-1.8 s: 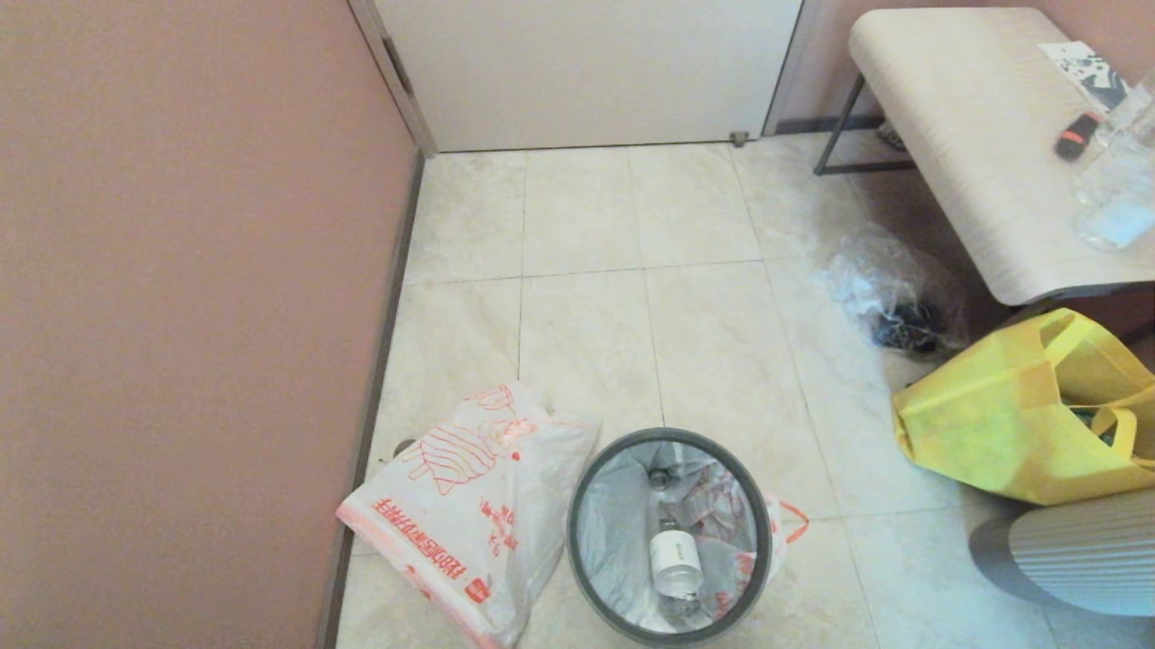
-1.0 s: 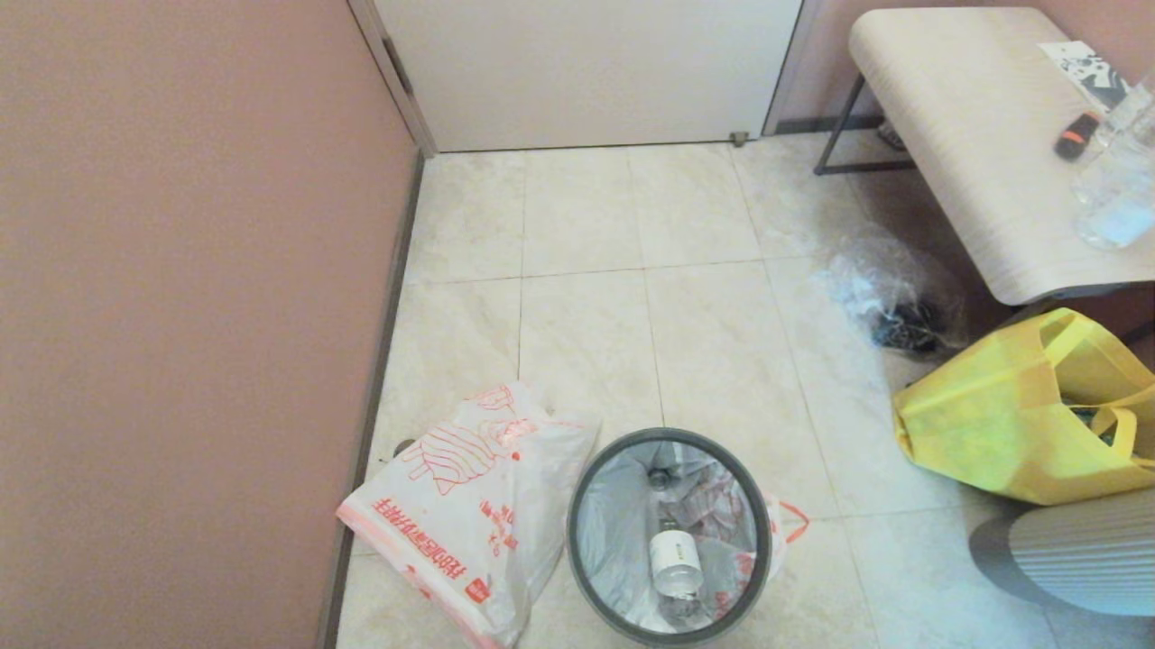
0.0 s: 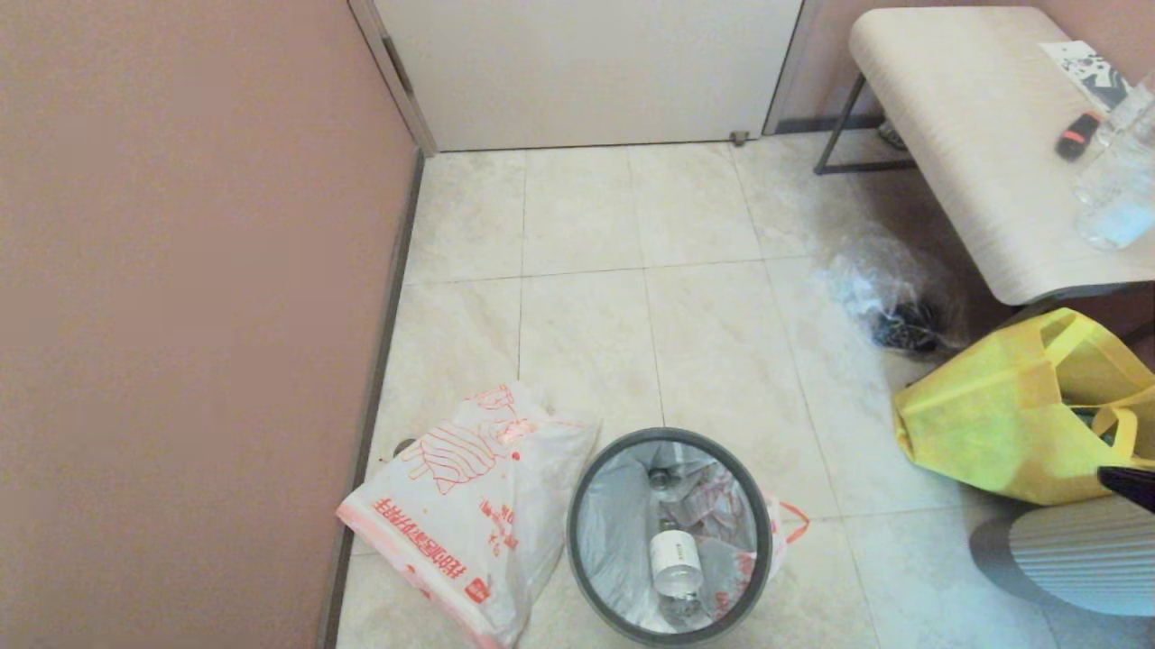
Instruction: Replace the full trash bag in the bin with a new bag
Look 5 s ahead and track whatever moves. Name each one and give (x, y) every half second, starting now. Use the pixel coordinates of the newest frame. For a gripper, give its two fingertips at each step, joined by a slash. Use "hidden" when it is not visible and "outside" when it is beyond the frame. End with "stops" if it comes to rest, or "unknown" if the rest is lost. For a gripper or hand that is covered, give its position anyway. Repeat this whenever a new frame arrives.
gray bin rim ring: (670, 535) (670, 535) (670, 535) (668, 535) (663, 534) (671, 544) (694, 567) (731, 592) (908, 600) (915, 578) (875, 564)
robot's right gripper: (1104, 467)/(1106, 467) (861, 462)/(863, 461) (782, 497)/(791, 496) (740, 506)/(791, 498) (740, 504)/(773, 498) (757, 498)/(759, 497) (771, 502)/(774, 501) (858, 547)/(862, 546) (1049, 584)/(1054, 584) (1038, 568)/(1042, 568) (964, 531)/(967, 531)

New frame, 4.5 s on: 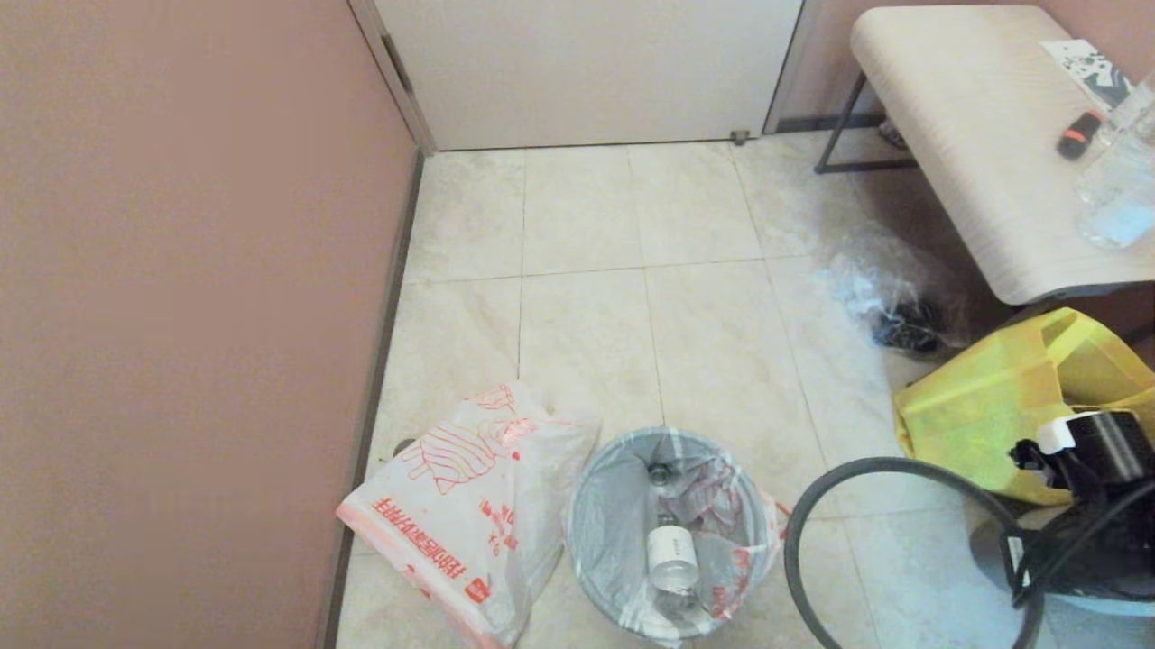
gray bin rim ring: (915, 577) (872, 563) (828, 549) (803, 543) (810, 550) stops
robot's right gripper: (1032, 566)/(1036, 566) (960, 530)/(963, 530) (902, 523)/(905, 523) (874, 530)/(903, 528) (905, 549)/(942, 550) (872, 541)/(874, 542) (804, 516)/(834, 516) (782, 508)/(835, 508) (777, 511)/(839, 510) (777, 511)/(841, 510) (794, 509)/(823, 508)

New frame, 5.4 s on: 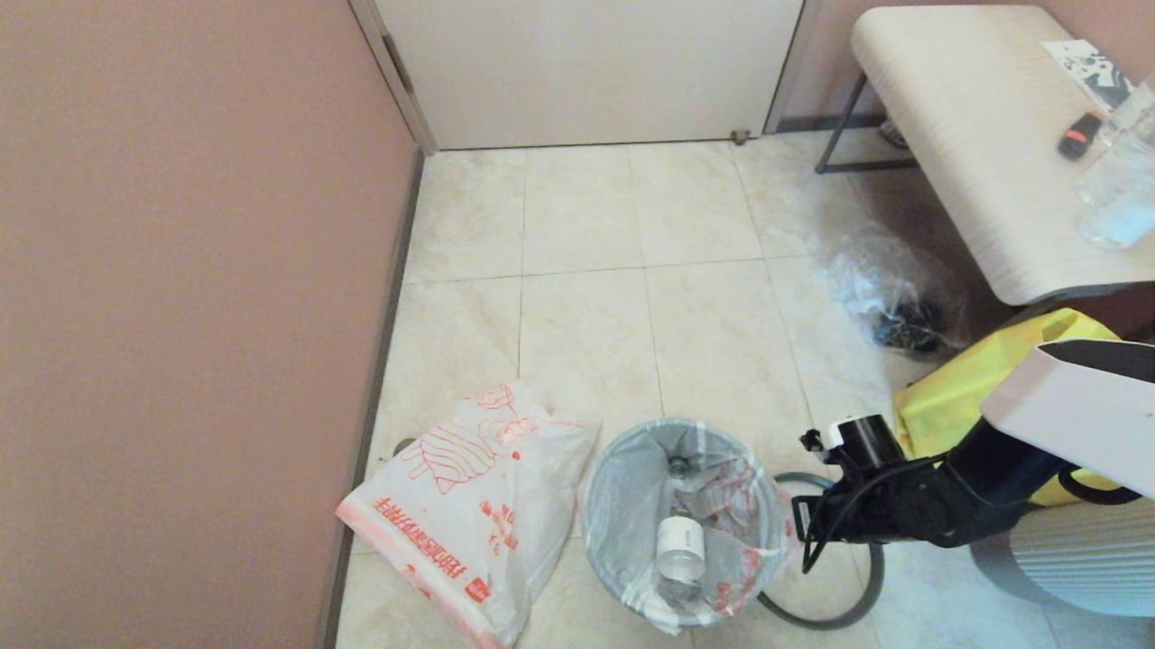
full white and red trash bag: (688, 525) (686, 525) (685, 526) (678, 527) (668, 528) (662, 525) (661, 517) (661, 509) stops
black trash bin: (684, 523) (683, 523) (682, 523) (677, 521) (667, 519) (661, 515) (660, 509) stops
robot's left gripper: outside outside outside outside outside outside outside outside outside outside (70, 647)/(73, 647)
robot's right gripper: (807, 521)/(808, 521) (792, 517)/(794, 517) (794, 508)/(796, 508) (760, 500)/(762, 500) (716, 481)/(717, 481) (678, 475)/(679, 475) (669, 476)/(670, 476) (674, 479)/(675, 479) (681, 462)/(682, 462) (681, 466)/(682, 466) (681, 474)/(682, 474)

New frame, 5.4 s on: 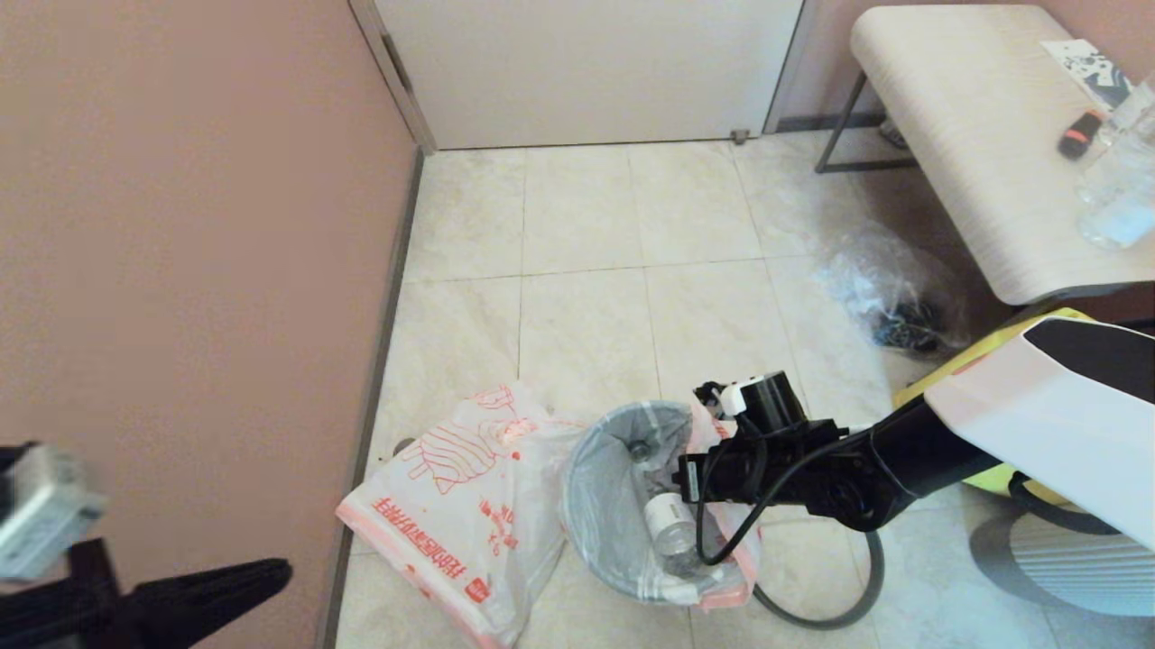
full white and red trash bag: (661, 505) (661, 505) (660, 515) (659, 525) (659, 525) (654, 534) (645, 535) (634, 518) (623, 494) stops
robot's left gripper: (292, 565)/(294, 567) (493, 533)/(494, 534) (570, 473)/(571, 473) (560, 476)/(582, 482) (547, 473)/(590, 487) (576, 490)/(590, 495) (584, 486)/(592, 489) (580, 460)/(588, 461) (577, 456)/(585, 457) (570, 457)/(587, 459) (553, 456)/(598, 462)
robot's right gripper: (678, 475)/(679, 475) (678, 475)/(679, 475) (674, 483)/(675, 483) (676, 490)/(677, 490) (675, 485)/(676, 485) (672, 479)/(673, 479) (653, 470)/(654, 469) (635, 440)/(637, 440) (617, 426)/(619, 425) stops

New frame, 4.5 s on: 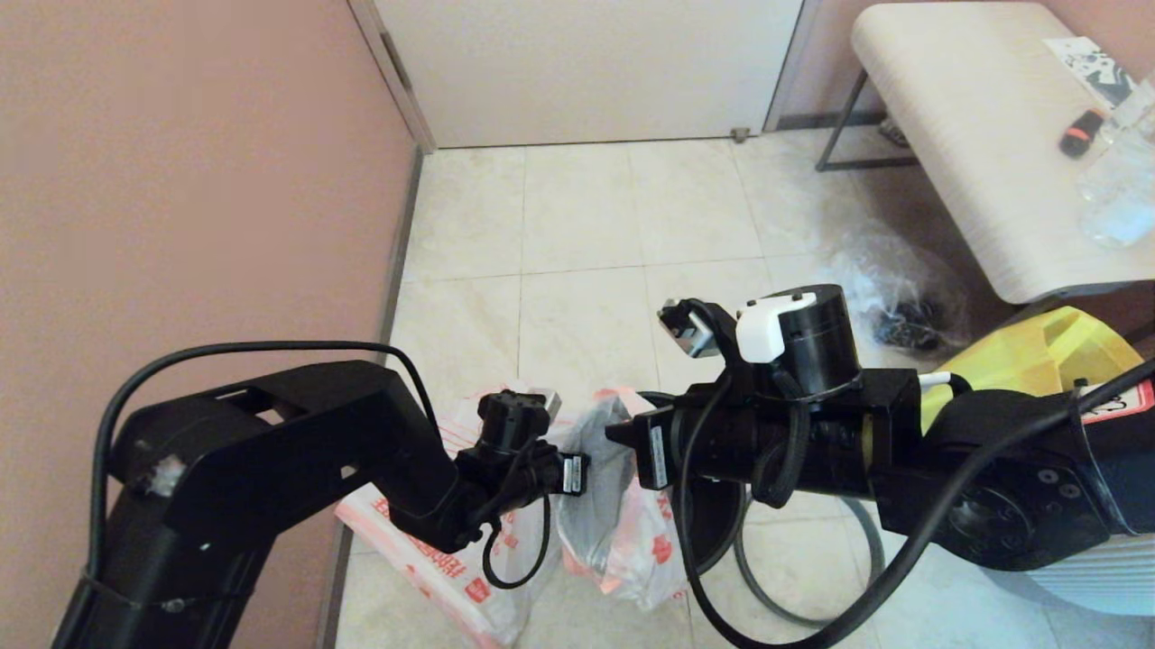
full white and red trash bag: (623, 498) (623, 497) (622, 496) (620, 491) (627, 456) (688, 367) (823, 237) (895, 177) (854, 256) (805, 318) (796, 317)
robot's left gripper: (569, 457)/(588, 460) (551, 456)/(597, 462) (507, 477)/(535, 480) (459, 530)/(461, 530) (476, 545)/(477, 546) (481, 562)/(482, 562) (485, 561)/(486, 561) (485, 564)/(486, 565) (489, 572)/(490, 572) stops
robot's right gripper: (609, 427)/(610, 427) (610, 428)/(612, 428) (606, 424)/(608, 424) (597, 389)/(599, 388) (603, 298)/(606, 298) outside outside outside (995, 32)/(998, 32) (906, 222)/(908, 222) (875, 254)/(916, 253)

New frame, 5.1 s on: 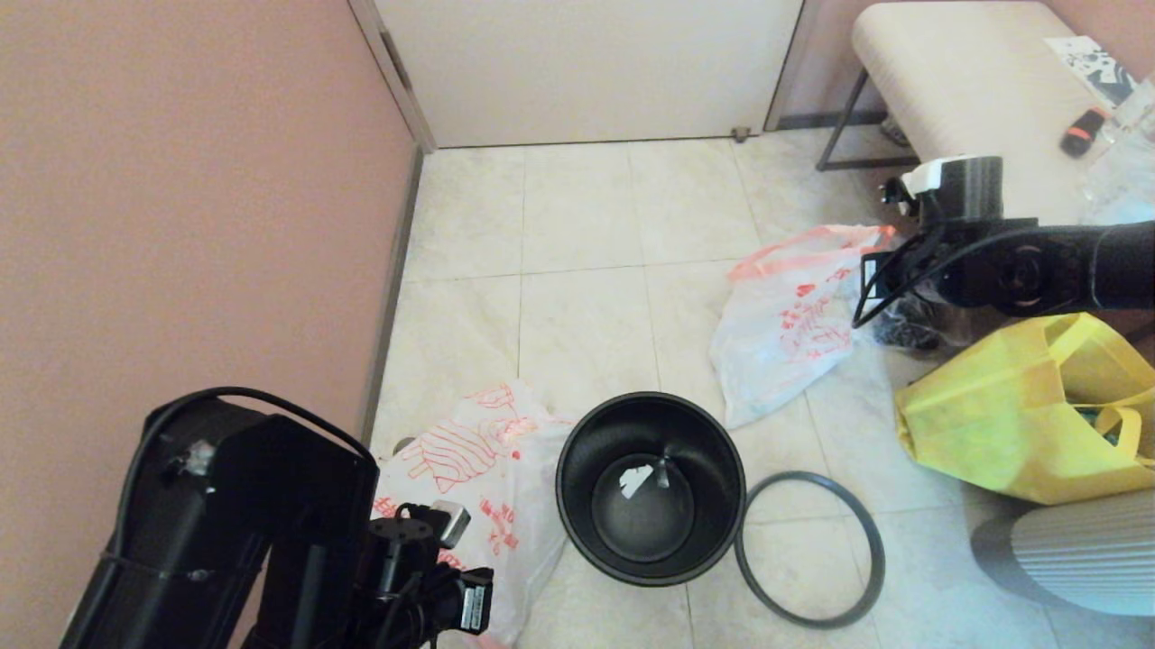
full white and red trash bag: (796, 315) (774, 307) (768, 305) (762, 303) stops
robot's left gripper: (488, 576)/(489, 576) (482, 584)/(484, 585) (471, 588)/(472, 588) (465, 597)/(466, 597) (468, 590)/(469, 591) (467, 589)/(469, 590) (447, 584)/(448, 584) (435, 566)/(436, 566) (458, 534)/(459, 534) (482, 512)/(510, 524) (487, 497)/(530, 516)
robot's right gripper: (869, 271)/(921, 268) (938, 389)/(977, 390) (1130, 553)/(1133, 554) outside outside outside stops

